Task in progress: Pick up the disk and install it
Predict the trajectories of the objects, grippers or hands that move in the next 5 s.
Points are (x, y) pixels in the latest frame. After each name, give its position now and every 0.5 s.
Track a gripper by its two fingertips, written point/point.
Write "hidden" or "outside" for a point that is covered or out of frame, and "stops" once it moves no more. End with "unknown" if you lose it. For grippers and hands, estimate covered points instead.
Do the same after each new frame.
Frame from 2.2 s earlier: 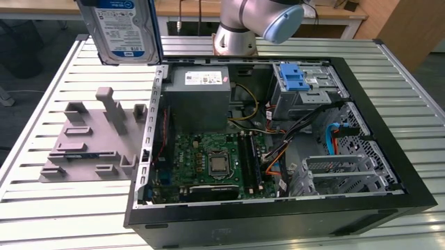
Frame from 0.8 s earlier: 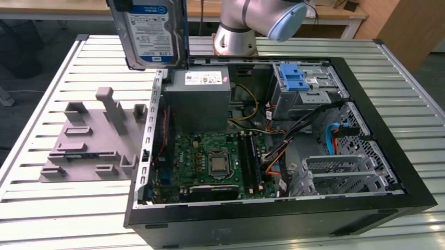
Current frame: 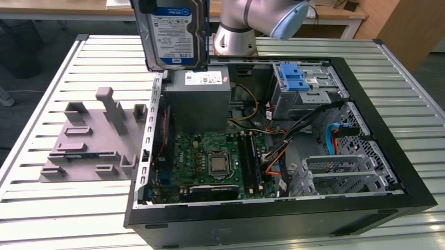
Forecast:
hard disk in blue caddy: (172, 31) (180, 34) (188, 37) (199, 39) (214, 40) (229, 40) (242, 42) (248, 49) (254, 57) (258, 61) (263, 62)
gripper: (153, 5)/(151, 14) (158, 9)/(155, 18) (164, 13)/(162, 22) (180, 13)/(179, 22) (195, 14)/(195, 23) (210, 15)/(211, 24) (223, 16)/(224, 25) (224, 23)/(225, 33) (226, 32)/(228, 43) (239, 35)/(241, 46) (241, 36)/(244, 47)

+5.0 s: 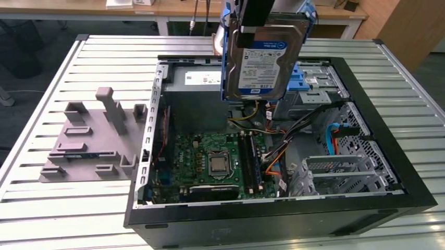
hard disk in blue caddy: (263, 62) (263, 62) (264, 62) (265, 66) (267, 73) (271, 80) (276, 87) (280, 94) (285, 101) (294, 107) (302, 113)
gripper: (241, 36)/(244, 47) (242, 36)/(244, 47) (242, 36)/(244, 47) (242, 37)/(244, 48) (244, 47)/(247, 59) (246, 53)/(249, 65) (255, 54)/(258, 67) (257, 65)/(260, 79) (259, 78)/(263, 93) (266, 86)/(270, 101) (277, 89)/(282, 104)

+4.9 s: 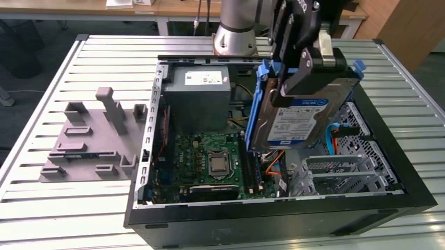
hard disk in blue caddy: (300, 112) (309, 116) (318, 121) (327, 125) (336, 128) (344, 128) (352, 129) (358, 130) (362, 130) (365, 131) (367, 132)
gripper: (276, 88)/(280, 104) (280, 97)/(285, 113) (288, 103)/(294, 120) (303, 103)/(309, 120) (313, 104)/(320, 121) (324, 105)/(332, 122) (334, 106)/(342, 123) (338, 106)/(347, 123) (341, 107)/(349, 123) (349, 107)/(358, 124) (351, 108)/(360, 125)

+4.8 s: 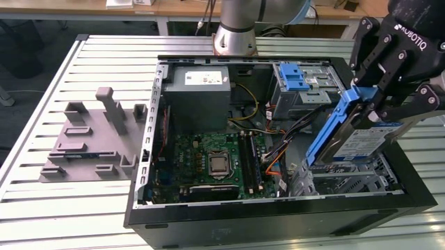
hard disk in blue caddy: (367, 131) (368, 133) (368, 135) (369, 137) (369, 138) (368, 139) (368, 140) stops
gripper: (351, 108)/(360, 124) (352, 109)/(361, 125) (351, 110)/(360, 127) (351, 112)/(360, 129) (352, 115)/(361, 131) (352, 116)/(361, 132) (352, 116)/(361, 133) stops

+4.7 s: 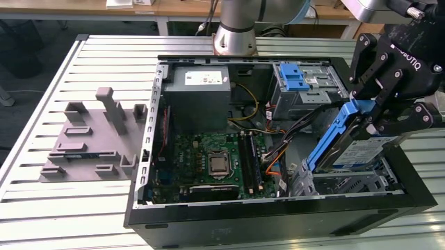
hard disk in blue caddy: (366, 142) (366, 143) (365, 144) (364, 145) (362, 146) (361, 148) (359, 150) (357, 152) (355, 154) stops
gripper: (350, 119)/(358, 135) (349, 119)/(358, 135) (349, 120)/(357, 137) (347, 122)/(355, 139) (346, 124)/(354, 140) (344, 126)/(352, 142) (343, 128)/(351, 144) (341, 131)/(349, 147) (339, 133)/(347, 149) stops

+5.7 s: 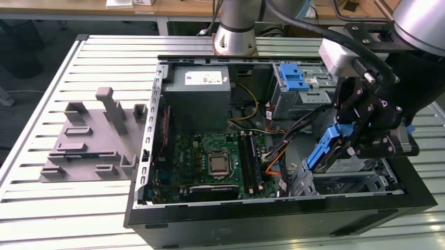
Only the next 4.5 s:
hard disk in blue caddy: (350, 159) (349, 161) (341, 169) (329, 181) stops
gripper: (335, 139)/(342, 154) (334, 141)/(341, 157) (334, 141)/(341, 157) (333, 139)/(342, 159) (333, 140)/(342, 159) (335, 145)/(339, 153) (337, 149)/(337, 149) stops

